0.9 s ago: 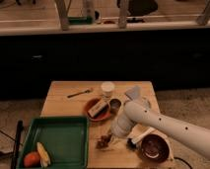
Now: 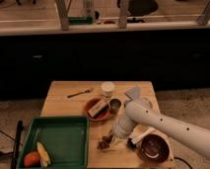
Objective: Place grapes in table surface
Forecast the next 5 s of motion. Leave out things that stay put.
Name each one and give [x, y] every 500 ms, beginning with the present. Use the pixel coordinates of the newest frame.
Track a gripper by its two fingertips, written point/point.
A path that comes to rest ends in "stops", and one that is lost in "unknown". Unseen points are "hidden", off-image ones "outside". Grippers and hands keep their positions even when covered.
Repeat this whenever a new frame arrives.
bunch of dark red grapes: [106, 143] [108, 146] [110, 149] [111, 151] stops
robot's right gripper: [113, 152]/[106, 134] [115, 155]/[104, 131] [115, 155]/[105, 131] [116, 155]/[105, 131] stops

